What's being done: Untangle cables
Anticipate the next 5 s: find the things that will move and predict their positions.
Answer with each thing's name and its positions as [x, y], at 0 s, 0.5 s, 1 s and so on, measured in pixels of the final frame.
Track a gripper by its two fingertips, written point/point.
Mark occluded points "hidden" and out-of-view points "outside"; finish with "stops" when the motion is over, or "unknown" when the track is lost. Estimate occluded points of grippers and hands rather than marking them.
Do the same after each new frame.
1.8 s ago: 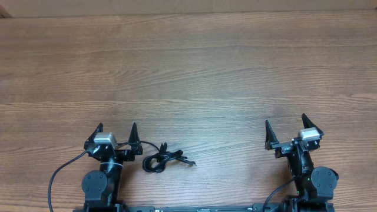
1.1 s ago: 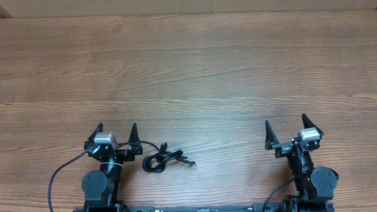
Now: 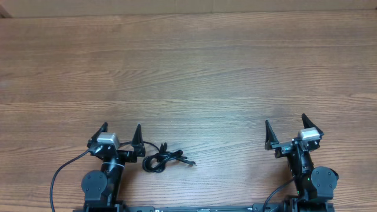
tangled black cable bundle: [160, 158] [160, 158] [160, 158] [160, 158] [160, 158] [160, 158] [160, 158] [160, 156] [161, 154] [173, 140] [193, 117]
robot's left gripper: [108, 124]/[139, 125] [110, 125]/[143, 133] [121, 119]/[152, 131] [130, 121]/[157, 137] [159, 128]/[178, 152] [157, 135]/[176, 158] [161, 140]/[173, 164] [170, 145]/[176, 163] [173, 154]/[173, 155] [184, 139]/[184, 139] [205, 106]/[205, 106]

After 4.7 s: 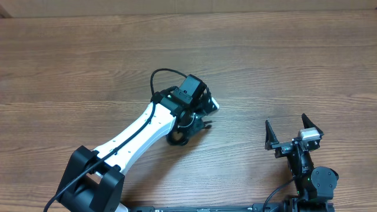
tangled black cable bundle: [182, 130] [200, 109] [196, 105] [192, 103] [194, 106] [218, 97] [227, 85] [236, 72] [246, 61] [259, 55] [271, 48]
robot's left gripper: [195, 123]/[195, 123] [207, 102]/[208, 102] [201, 96]/[201, 96] [198, 93]/[198, 93] [199, 97]/[199, 97] [215, 85]/[215, 85] [221, 77]/[221, 77] [222, 66]/[222, 66] [233, 49]/[233, 49] [239, 39]/[239, 39] [245, 32]/[245, 32]
robot's right gripper: [268, 121]/[301, 115] [268, 121]/[301, 115] [268, 121]/[301, 115] [268, 121]/[301, 115] [268, 121]/[301, 115] [268, 121]/[301, 115] [269, 121]/[301, 115] [271, 119]/[295, 120] [271, 119]/[282, 124] [269, 96]/[275, 94] [276, 64]/[266, 73]

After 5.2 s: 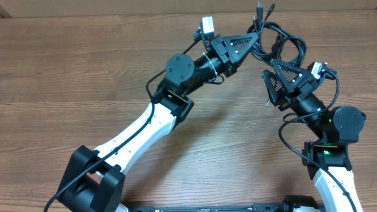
tangled black cable bundle: [276, 45] [277, 45] [275, 46] [268, 53] [261, 60] [257, 67] [247, 75] [242, 84] [239, 92] [219, 117] [214, 111]
robot's left gripper: [256, 37]/[256, 37] [258, 37]/[258, 36] [258, 38]/[258, 38] [256, 38]/[256, 38] [255, 38]/[255, 38] [252, 39]/[252, 39] [240, 68]/[240, 68] [232, 84]/[232, 84] [223, 82]/[223, 82] [216, 105]/[216, 105] [220, 101]/[220, 101]
robot's right gripper: [272, 63]/[264, 71] [278, 59]/[272, 65] [276, 63]/[275, 63] [268, 73]/[268, 73] [261, 84]/[261, 84] [258, 91]/[258, 91] [256, 93]/[256, 93] [252, 100]/[252, 100] [254, 106]/[254, 106] [255, 112]/[257, 112] [260, 109]/[271, 110]

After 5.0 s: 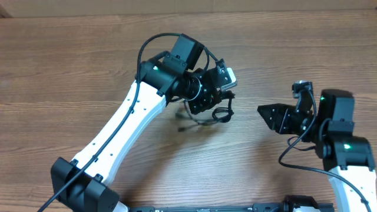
tangled black cable bundle: [214, 111] [223, 127] [230, 124] [237, 121] [237, 121] [237, 120] [237, 127] [237, 135] [239, 129] [243, 117] [247, 108]
robot's left gripper: [220, 101]/[220, 101] [229, 121]/[229, 121] [241, 113]/[241, 113] [241, 115]/[241, 115] [245, 111]/[245, 112] [248, 107]/[248, 108] [243, 116]/[243, 116] [249, 125]/[249, 125] [251, 111]/[251, 126] [221, 90]/[234, 111] [220, 73]/[248, 99]
robot's right gripper: [260, 109]/[271, 110] [262, 114]/[278, 106] [251, 125]/[265, 110] [252, 117]/[265, 103] [257, 113]/[257, 113] [256, 119]/[257, 118] [245, 128]/[264, 100] [248, 122]/[257, 108] [255, 117]/[255, 117] [261, 105]/[261, 105] [260, 98]/[260, 98]

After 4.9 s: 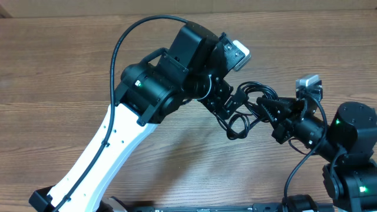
tangled black cable bundle: [247, 108] [246, 107] [245, 106] [245, 106] [246, 105] [247, 104] [246, 105] [245, 107] [243, 109] [240, 114] [247, 110]
robot's left gripper: [221, 74]/[247, 99] [226, 78]/[243, 94] [245, 96]/[246, 99] [242, 97]/[246, 102] [244, 95]/[246, 97] [246, 94]/[246, 94] [252, 92]/[252, 92] [256, 93]/[257, 94] [253, 87]/[254, 87] [254, 88]/[254, 88] [229, 79]/[247, 97]
robot's right gripper: [261, 99]/[261, 99] [256, 97]/[256, 97] [252, 100]/[252, 100] [259, 93]/[259, 93] [260, 93]/[260, 93] [260, 93]/[260, 93] [262, 97]/[262, 97] [262, 99]/[262, 99] [259, 102]/[259, 102] stops

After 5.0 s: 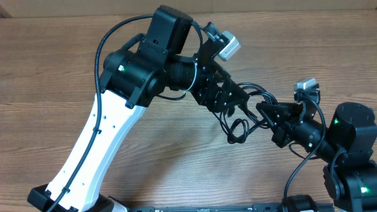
tangled black cable bundle: [247, 110] [255, 100] [262, 90] [260, 90] [257, 91] stops
robot's left gripper: [229, 79]/[247, 97] [223, 88]/[244, 106] [249, 94]/[267, 112] [248, 92]/[267, 103] [244, 82]/[265, 92] [253, 85]/[253, 86] [257, 87]/[257, 87] [256, 89]/[261, 92] [257, 91]/[259, 92] [256, 94]/[257, 94] [252, 95]/[252, 95]
robot's right gripper: [260, 105]/[260, 105] [268, 97]/[268, 97] [274, 88]/[274, 88] [270, 89]/[270, 89] stops

